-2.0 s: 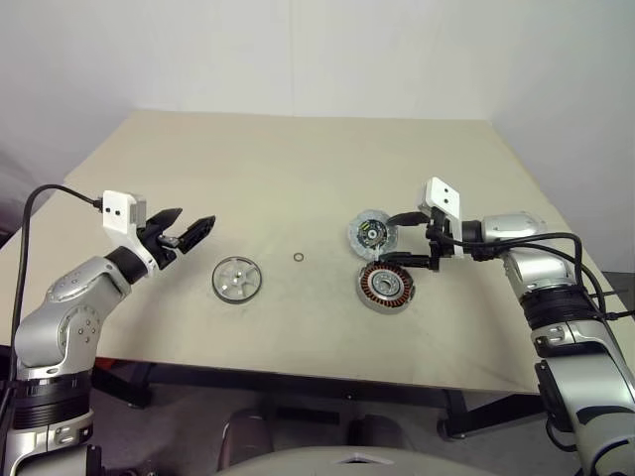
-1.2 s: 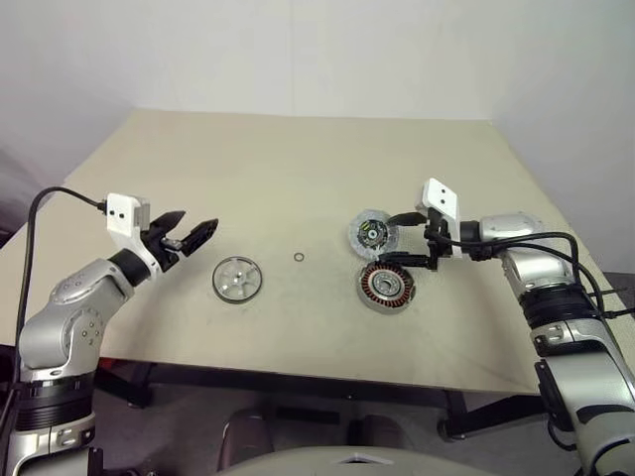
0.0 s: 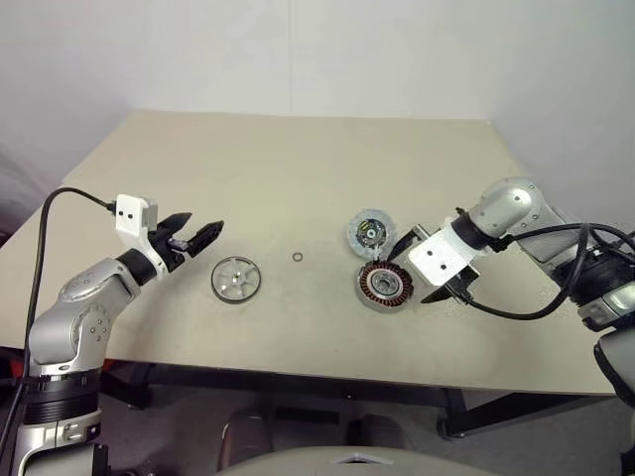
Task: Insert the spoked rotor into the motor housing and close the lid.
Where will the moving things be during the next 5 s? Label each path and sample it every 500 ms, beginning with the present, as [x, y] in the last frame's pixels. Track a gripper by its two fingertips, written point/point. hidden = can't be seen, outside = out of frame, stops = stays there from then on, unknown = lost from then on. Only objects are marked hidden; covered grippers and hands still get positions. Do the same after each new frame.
motor housing with copper coils: [384, 287] [384, 287] [384, 287] [379, 285] [378, 285] [373, 284] [350, 258] [335, 247] [335, 235] [345, 231] [349, 233]
round lid with circuit board: [371, 234] [371, 234] [371, 234] [366, 233] [365, 233] [360, 230] [342, 207] [329, 197] [332, 185] [342, 180] [345, 184]
small metal ring: [297, 257] [297, 257] [297, 257] [293, 258] stops
spoked rotor: [236, 280] [236, 280] [235, 280] [231, 281] stops
left gripper: [192, 213]/[223, 222] [189, 216]/[221, 224] [188, 216]/[220, 224] [185, 217]/[217, 225] [183, 220]/[215, 227] [183, 220]/[215, 227] [183, 221]/[216, 229] [185, 224]/[218, 232] [188, 225]/[221, 232] stops
right gripper: [387, 260]/[420, 302] [389, 279]/[427, 314] [381, 283]/[419, 319] [377, 282]/[412, 318] [378, 285]/[399, 305] [376, 284]/[391, 300] [352, 258]/[366, 274] [335, 247]/[349, 262] [334, 236]/[349, 251] [343, 232]/[357, 248] [346, 233]/[360, 249]

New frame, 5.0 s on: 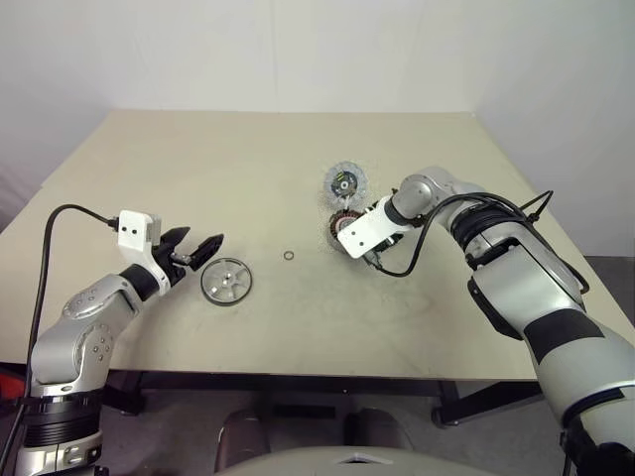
small metal ring: [289, 256] [289, 256] hidden [292, 255] [292, 255] [293, 255] [294, 252] [300, 236] [338, 218] [350, 218] [350, 225]
right gripper: [346, 233]/[360, 249] [337, 220]/[369, 254] [292, 219]/[290, 256] [290, 235]/[275, 267] [295, 240]/[280, 269] [293, 250]/[288, 260] [294, 249]/[291, 256] [299, 233]/[297, 238] [339, 215]/[337, 220] [351, 216]/[349, 221] [351, 222]/[348, 227]

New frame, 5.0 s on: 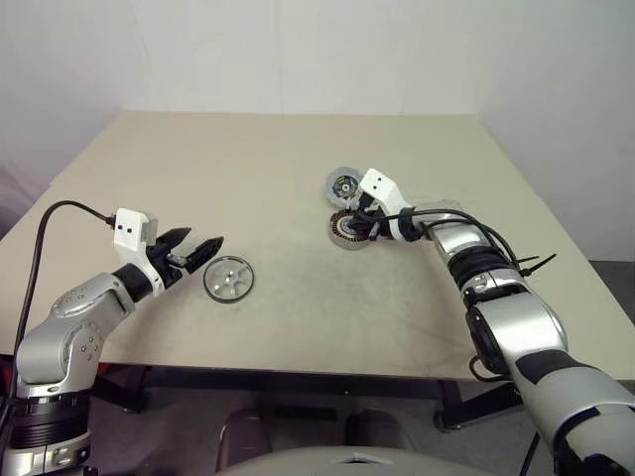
right gripper: [351, 222]/[348, 227] [350, 224]/[347, 229] [347, 226]/[344, 231] [351, 209]/[348, 214] [355, 211]/[353, 216] [353, 218]/[350, 223] [353, 217]/[350, 222] [348, 223]/[345, 228] [346, 223]/[343, 228] [346, 223]/[343, 227] [352, 212]/[350, 218]

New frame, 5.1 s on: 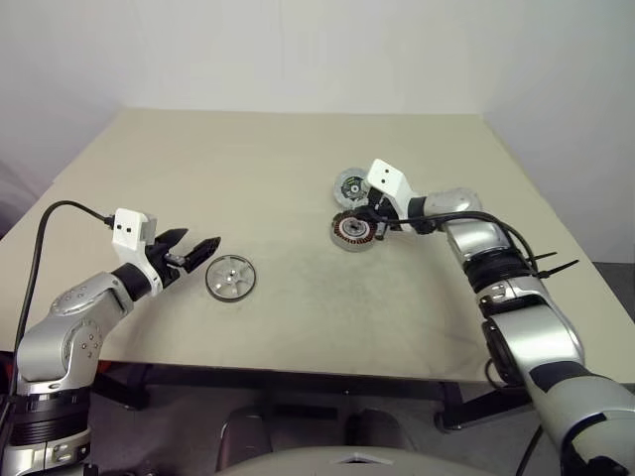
motor housing with copper coils: [352, 230] [350, 230] [348, 229] [348, 229] [348, 229] [348, 229] [347, 229] [348, 229] [348, 229] [335, 236] [319, 244]
round lid with circuit board: [352, 188] [350, 187] [349, 186] [349, 186] [349, 186] [348, 186] [347, 186] [348, 187] [348, 187] [333, 195] [315, 202]
right gripper: [354, 209]/[352, 215] [369, 204]/[370, 233] [351, 220]/[360, 247] [350, 223]/[363, 251] [349, 225]/[366, 256] [348, 226]/[365, 255] [346, 227]/[362, 254] [345, 227]/[361, 250] [346, 229]/[358, 246] [335, 236]/[347, 253] [321, 244]/[333, 261]

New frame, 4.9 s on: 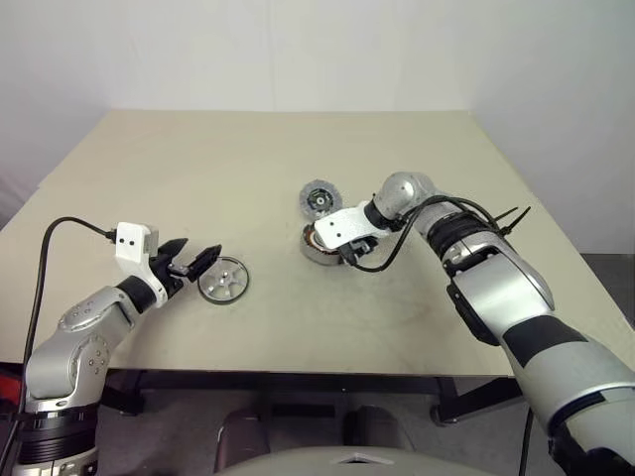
motor housing with copper coils: [324, 242] [304, 249] [296, 254] [293, 260] [294, 261] [295, 261] [295, 261] stops
round lid with circuit board: [320, 200] [302, 206] [295, 209] [290, 213] [292, 213] [293, 213] [293, 213] [295, 213] stops
left gripper: [189, 239]/[221, 246] [188, 236]/[220, 243] [187, 233]/[220, 240] [187, 234]/[219, 241] [188, 232]/[220, 239] [193, 226]/[226, 234] [195, 228]/[226, 236] [195, 229]/[226, 237] [195, 229]/[226, 237] [195, 229]/[226, 237] [202, 233]/[234, 241]
right gripper: [326, 242]/[338, 259] [307, 249]/[319, 266] [299, 250]/[313, 273] [295, 240]/[309, 271] [297, 223]/[302, 250] [301, 228]/[294, 254] [295, 248]/[292, 254] [297, 251]/[294, 256] [322, 226]/[319, 231] [350, 230]/[348, 235] [339, 230]/[337, 235]

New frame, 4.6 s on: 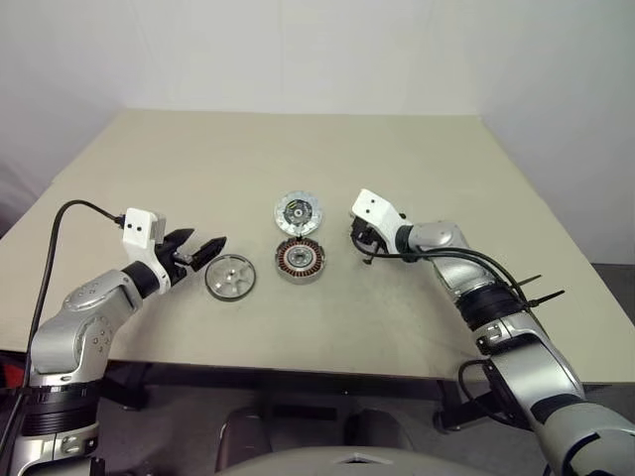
spoked rotor: [230, 278] [230, 278] [230, 278] [230, 278] [230, 278] [230, 278] [232, 278] [254, 269] [280, 258] [302, 250] [304, 253]
left gripper: [195, 229]/[226, 237] [204, 234]/[236, 242] [212, 237]/[243, 245] [202, 239]/[234, 246] [174, 260]/[206, 263] [192, 280]/[220, 276] [228, 276]/[242, 267] [251, 270]/[261, 262] [277, 259]/[284, 250] [297, 250]/[304, 241] [299, 251]/[307, 242]
right gripper: [353, 231]/[351, 236] [336, 229]/[334, 234] [321, 228]/[319, 233] [320, 228]/[318, 233] [314, 232]/[312, 237] [314, 232]/[312, 237] [314, 233]/[312, 238] [324, 228]/[322, 233] [337, 222]/[335, 227] [347, 217]/[345, 222] [348, 214]/[346, 219]

